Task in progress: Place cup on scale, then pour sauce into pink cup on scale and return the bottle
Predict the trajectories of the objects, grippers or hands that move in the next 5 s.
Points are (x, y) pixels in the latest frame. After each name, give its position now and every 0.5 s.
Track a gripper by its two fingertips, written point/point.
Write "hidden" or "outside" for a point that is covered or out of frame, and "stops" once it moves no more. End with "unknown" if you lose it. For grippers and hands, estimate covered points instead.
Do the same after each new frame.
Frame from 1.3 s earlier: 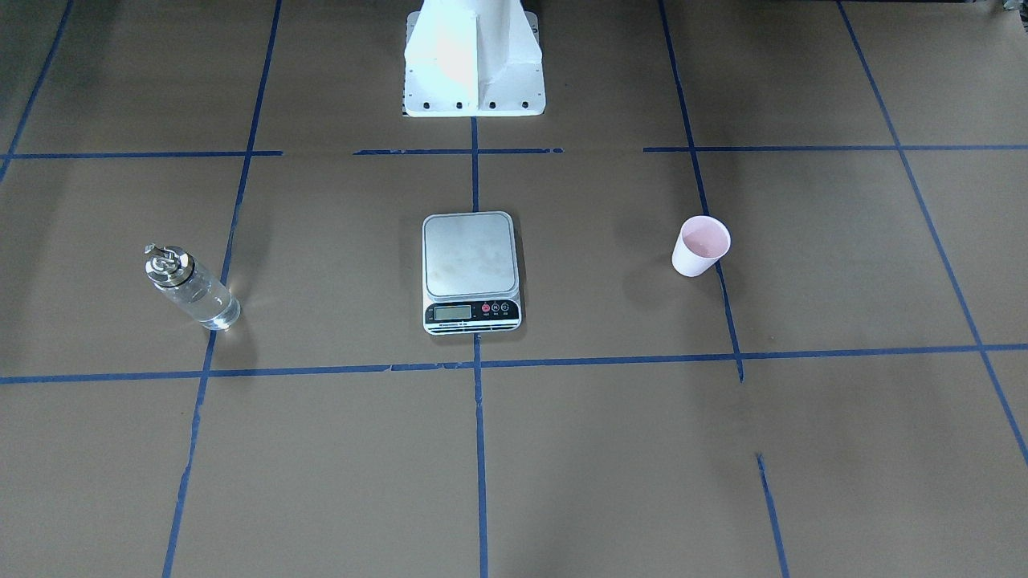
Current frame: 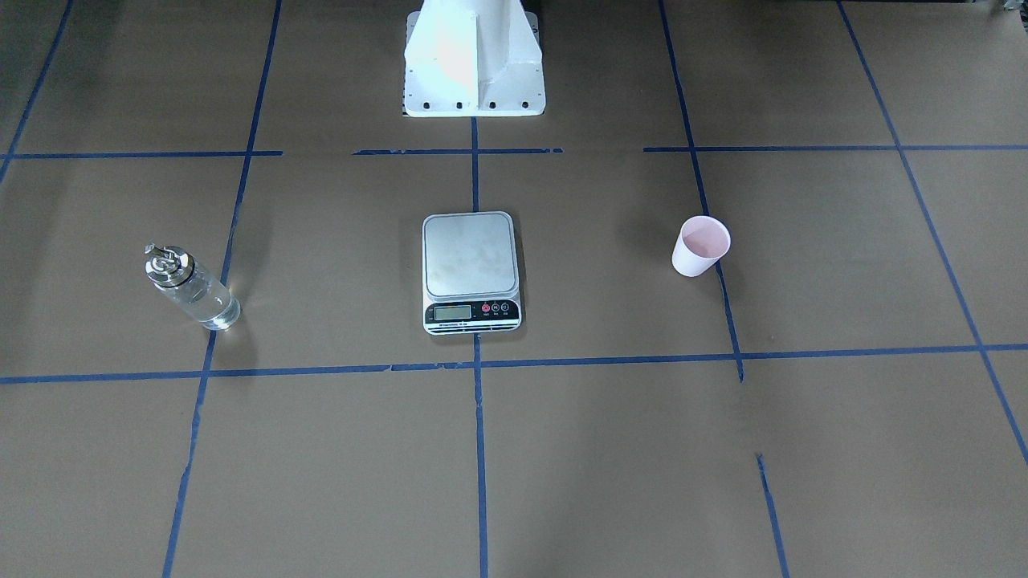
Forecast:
pink cup: (700, 246) (700, 246) (700, 246) (700, 246) (700, 246) (700, 246) (700, 246) (700, 246) (699, 245) (696, 243) (685, 227)
robot's left gripper: outside outside/(1026, 164) (986, 202)/(922, 190) (839, 211)/(790, 213) (782, 208)/(734, 213) (759, 216)/(711, 222) (753, 227)/(706, 234) (746, 234)/(700, 241) (737, 236)/(696, 242) (721, 239)/(703, 242) (710, 224)/(708, 224)

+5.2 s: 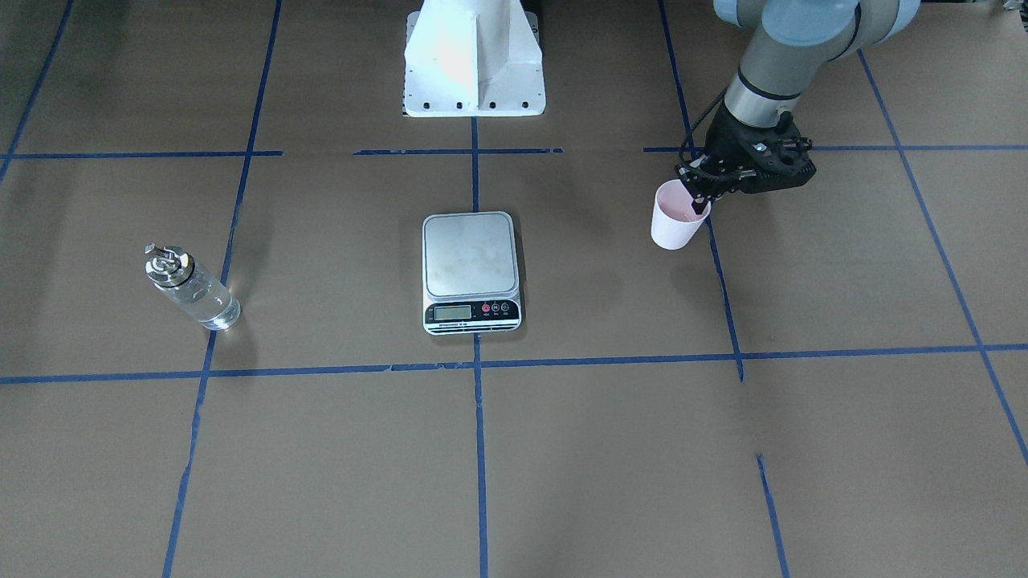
pink cup: (678, 215) (597, 218) (517, 220) (468, 225) (467, 234) stops
robot's left gripper: (697, 210)/(695, 210) (619, 194)/(617, 195) (516, 199)/(514, 200) (483, 219)/(481, 220) (481, 224)/(479, 225) (486, 226)/(484, 227) (501, 218)/(468, 234) (512, 194)/(462, 217) (546, 144)/(488, 158) (650, 156)/(583, 163) (784, 171)/(710, 172)
robot's right gripper: outside outside outside outside outside outside outside outside outside outside (28, 123)/outside

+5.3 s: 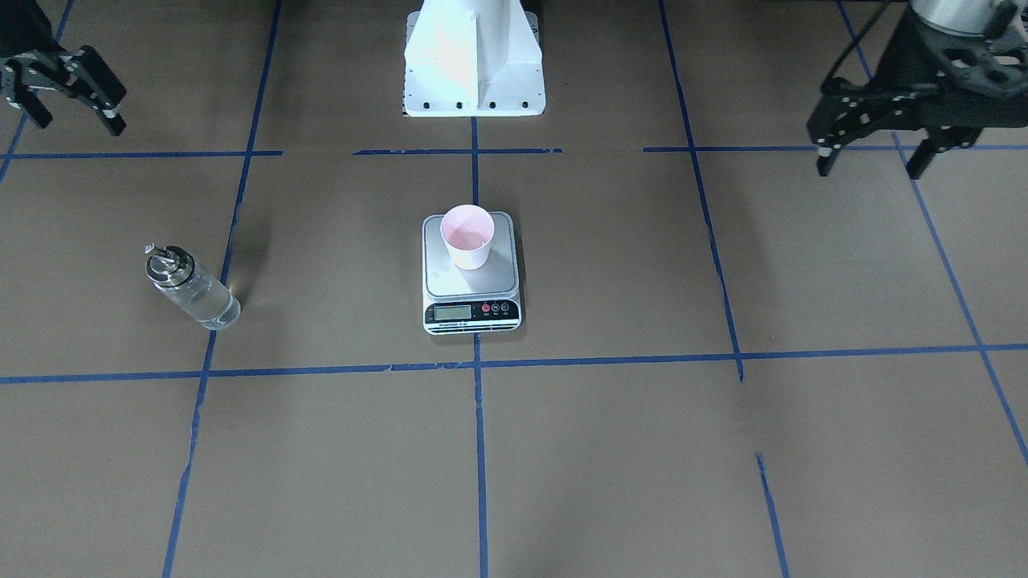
robot's left gripper: (902, 175)/(820, 172) (1012, 173)/(921, 166) outside/(988, 151) outside outside outside outside outside outside stops
robot's right gripper: (118, 130)/(50, 124) (172, 150)/(109, 150) (196, 181)/(137, 189) (207, 203)/(147, 209) (223, 223)/(163, 229) (227, 238)/(164, 243) (222, 268)/(157, 272) (227, 284)/(161, 287) (239, 293)/(174, 297) (236, 301)/(170, 304) (233, 303)/(167, 306)

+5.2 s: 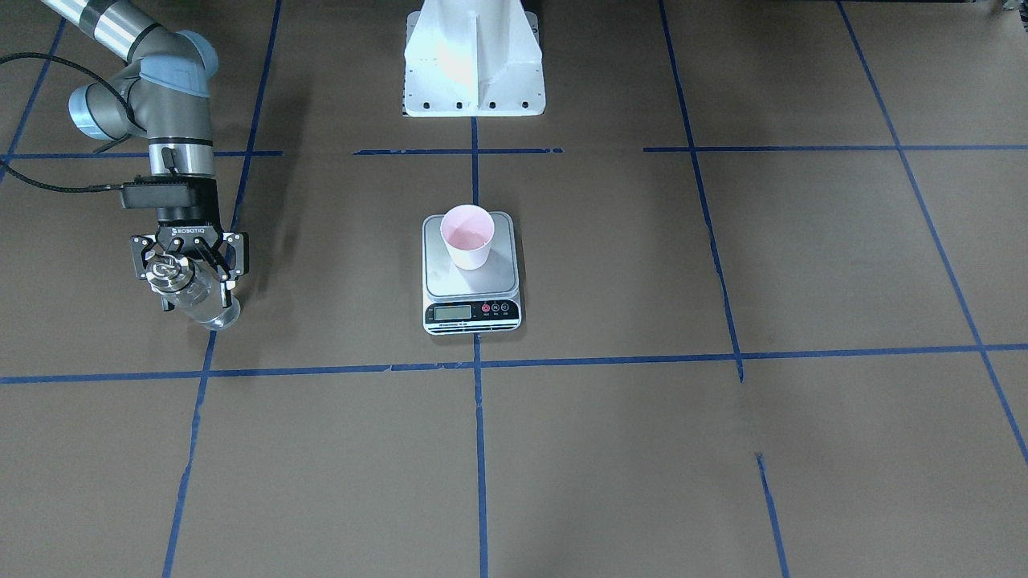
clear glass bottle with metal spout: (194, 291) (185, 286) (175, 281) (205, 277) (236, 272) (266, 267) (299, 251) (332, 235) (340, 237) stops
robot's right gripper: (229, 305)/(169, 308) (212, 309)/(164, 313) (208, 301)/(158, 307) (214, 302)/(159, 307) (257, 299)/(199, 305) (297, 291)/(241, 296) (339, 272)/(295, 266) (358, 253)/(325, 238) (352, 267)/(324, 250) stops

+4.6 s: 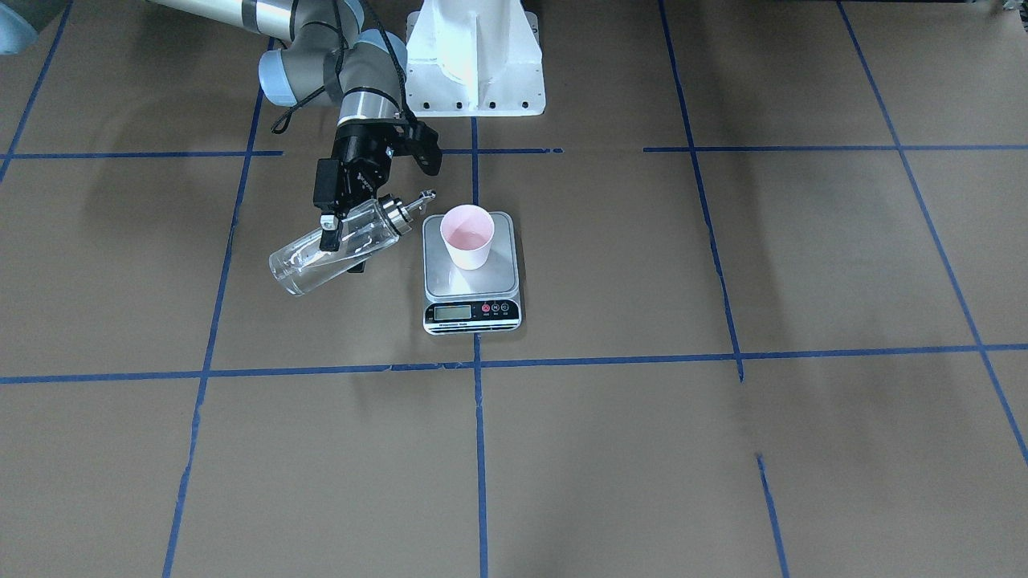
clear glass bottle with metal spout: (342, 246) (337, 241) (333, 236) (331, 229) (328, 222) (333, 215) (336, 218) (339, 223) stops
robot's right gripper: (354, 271)/(331, 252) (344, 269)/(331, 247) (334, 265)/(331, 240) (328, 261)/(332, 234) (323, 252)/(333, 224) (331, 245)/(340, 215) (341, 247)/(340, 217) (348, 253)/(336, 225) (351, 252)/(331, 227) (363, 252)/(332, 232) (379, 247)/(334, 236)

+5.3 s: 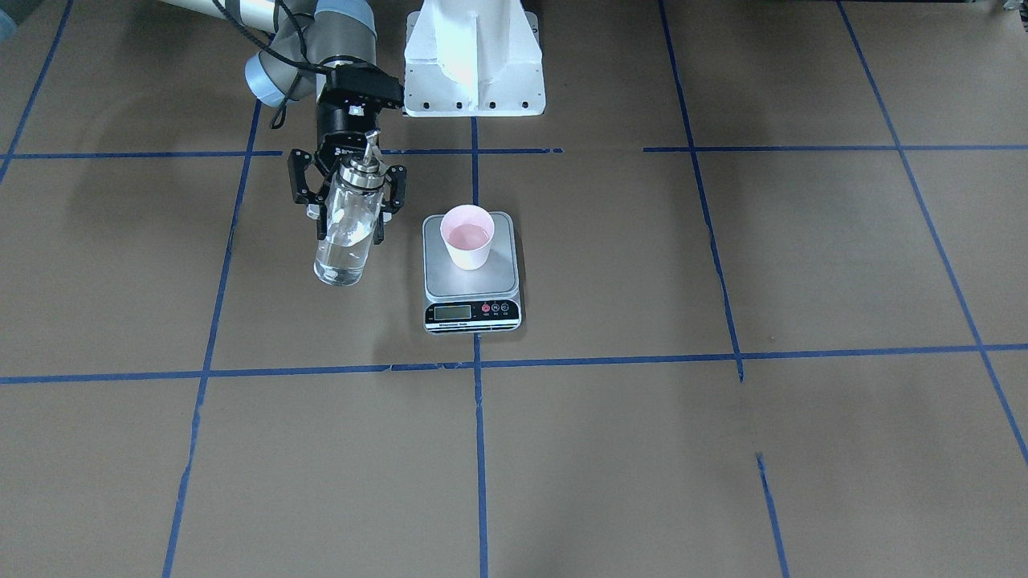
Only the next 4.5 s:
clear glass bottle with metal spout: (349, 218) (282, 236) (216, 254) (176, 272) (173, 290) (175, 293) (180, 290) (185, 286) stops
robot's right gripper: (375, 242)/(326, 238) (316, 250)/(265, 253) (249, 265)/(199, 269) (195, 300)/(148, 299) (195, 319)/(151, 315) (199, 316)/(154, 311) (202, 313)/(157, 308) (210, 310)/(166, 305) stops

